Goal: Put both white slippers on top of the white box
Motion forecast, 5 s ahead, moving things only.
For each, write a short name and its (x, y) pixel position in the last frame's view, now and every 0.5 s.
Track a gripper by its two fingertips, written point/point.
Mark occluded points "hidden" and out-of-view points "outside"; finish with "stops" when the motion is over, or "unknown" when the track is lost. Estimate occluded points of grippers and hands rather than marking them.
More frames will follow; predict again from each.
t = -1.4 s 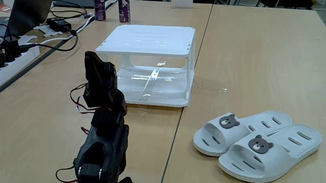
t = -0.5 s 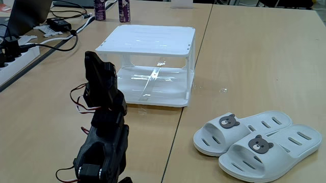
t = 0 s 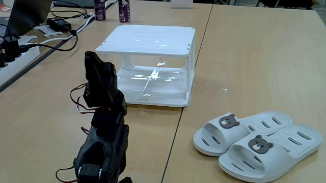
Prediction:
white slipper with bear: (242, 133) (242, 133) (242, 133) (242, 133) (242, 133) (242, 133) (242, 133) (246, 129) (260, 64) (219, 22) (170, 4)
gripper: (90, 56)/(90, 56) (89, 52)/(89, 52) (135, 43)/(135, 43) (144, 101)/(144, 101) (198, 132)/(198, 132) (214, 123)/(213, 128) (236, 112)/(233, 120) (237, 113)/(237, 114) (256, 41)/(256, 42) outside outside

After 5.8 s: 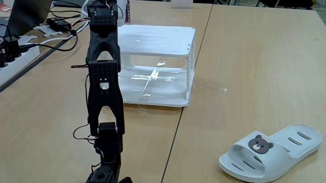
white slipper with bear: (105, 8) (122, 26) (126, 31) stops
gripper: outside (127, 8)/(126, 8) (127, 18)/(127, 19) (127, 18)/(125, 31) (125, 17)/(123, 32) (118, 10)/(116, 26) outside (122, 57)/(122, 57) (162, 105)/(162, 105) (220, 144)/(220, 144) (232, 141)/(230, 148)

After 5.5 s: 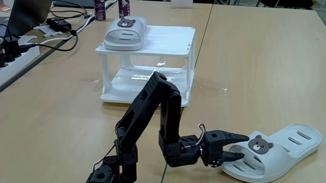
white slipper with bear: (270, 153) (272, 152) (283, 135) (287, 92) (266, 41) (233, 11) (183, 10) (157, 12) (165, 21) (167, 27) (167, 32)
gripper: (252, 140)/(249, 150) (272, 130)/(269, 140) (274, 131)/(274, 131) (296, 57)/(295, 57) outside outside outside outside outside (162, 10)/(162, 11) (164, 15)/(162, 27)

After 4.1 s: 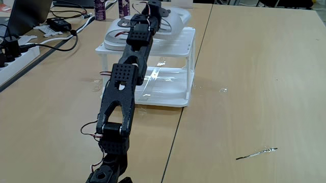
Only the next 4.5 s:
white slipper with bear: (167, 23) (167, 28) (166, 34) (165, 36) stops
gripper: (160, 4)/(160, 4) (164, 13)/(164, 13) (165, 18)/(162, 32) (162, 12)/(159, 29) (157, 15)/(153, 33) outside/(148, 6) outside (109, 28)/(109, 28) (87, 56)/(87, 56) (87, 56)/(87, 56)

